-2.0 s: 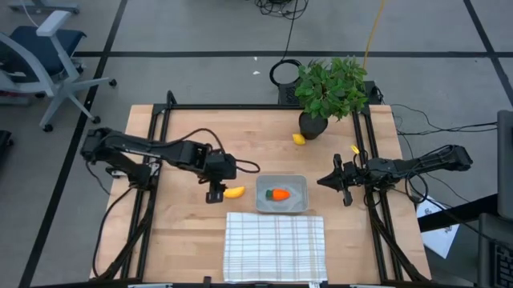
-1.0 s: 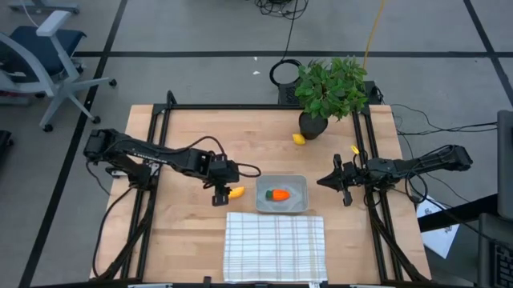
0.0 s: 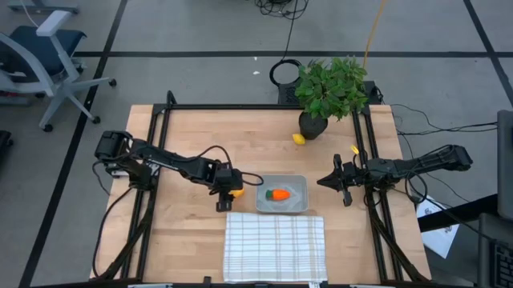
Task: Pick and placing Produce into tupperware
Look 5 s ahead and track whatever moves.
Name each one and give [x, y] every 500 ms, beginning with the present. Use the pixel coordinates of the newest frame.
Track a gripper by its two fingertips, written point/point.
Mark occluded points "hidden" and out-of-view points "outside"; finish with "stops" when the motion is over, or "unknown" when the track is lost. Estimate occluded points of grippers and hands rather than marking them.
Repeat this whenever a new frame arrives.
yellow toy banana: [233, 192] [233, 192] [233, 192] [233, 192] [234, 191] hidden hidden [260, 177] [270, 181] [278, 188] [278, 201]
robot's left gripper: [235, 187]/[235, 198] [234, 190]/[234, 200] [235, 189]/[234, 200] [236, 190]/[235, 199] [236, 190]/[235, 198] [239, 182]/[238, 189] [249, 172]/[248, 180] [261, 176]/[260, 184] [271, 179]/[269, 188] [279, 184]/[278, 193] [279, 198]/[277, 206]

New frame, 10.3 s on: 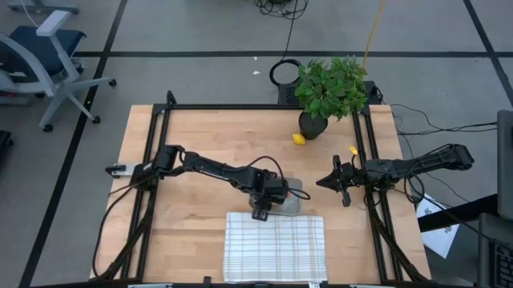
robot's left gripper: [272, 196]/[270, 204] [272, 196]/[270, 204] [273, 194]/[270, 205] [274, 182]/[271, 192] [271, 181]/[271, 181] [258, 166]/[258, 166] [247, 170]/[247, 170] [246, 174]/[246, 174] [249, 182]/[249, 182] [251, 187]/[251, 187] [251, 191]/[251, 191]
robot's right gripper: [316, 184]/[316, 184] [316, 184]/[316, 184] [316, 184]/[316, 184] [316, 184]/[316, 184] [316, 184]/[316, 184] [316, 184]/[316, 184] [316, 184]/[316, 184] [315, 186]/[315, 186] [311, 191]/[311, 191] [307, 192]/[307, 192] [304, 188]/[304, 188]

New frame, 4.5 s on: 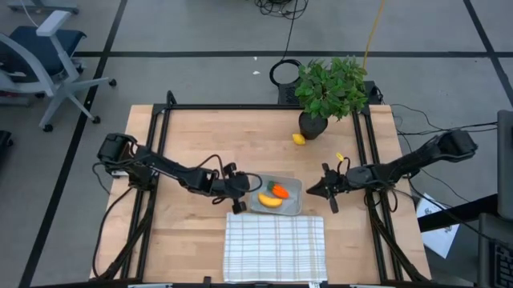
robot's left gripper: [251, 187]/[251, 187] [251, 191]/[251, 191] [251, 193]/[251, 193] [251, 194]/[251, 194] [249, 192]/[249, 192] [242, 187]/[242, 187] [238, 182]/[238, 182] [228, 179]/[228, 179] [216, 174]/[216, 174] [214, 175]/[214, 175] [208, 172]/[208, 172]
robot's right gripper: [307, 192]/[307, 192] [304, 188]/[304, 188] [302, 185]/[302, 185] [302, 184]/[302, 184] [302, 185]/[302, 185] [304, 186]/[304, 186] [306, 184]/[306, 184] [307, 187]/[307, 187] [308, 183]/[308, 183] [312, 179]/[312, 179] [318, 180]/[318, 180]

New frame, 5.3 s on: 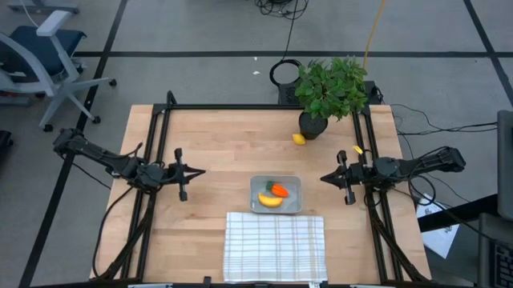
robot's right gripper: [320, 179]/[320, 179] [320, 179]/[320, 179] [322, 177]/[322, 177] [321, 178]/[321, 178] [321, 178]/[321, 178] [320, 179]/[320, 179] [316, 175]/[316, 175] [313, 176]/[313, 176] [310, 175]/[310, 175] [306, 168]/[306, 168] [302, 165]/[302, 165]

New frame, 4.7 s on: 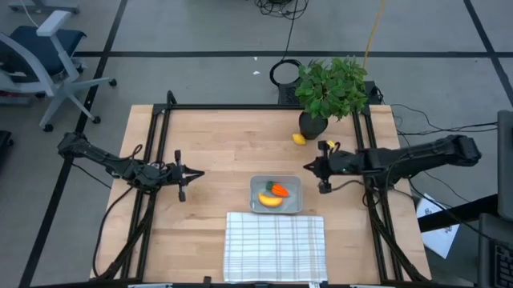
robot's right gripper: [303, 166]/[303, 166] [303, 166]/[303, 166] [302, 165]/[302, 165] [300, 154]/[300, 154] [297, 141]/[297, 141] [298, 136]/[298, 136] [295, 135]/[295, 135] [296, 138]/[295, 138] [299, 144]/[292, 137] [299, 143]/[290, 131] [302, 147]/[293, 135]

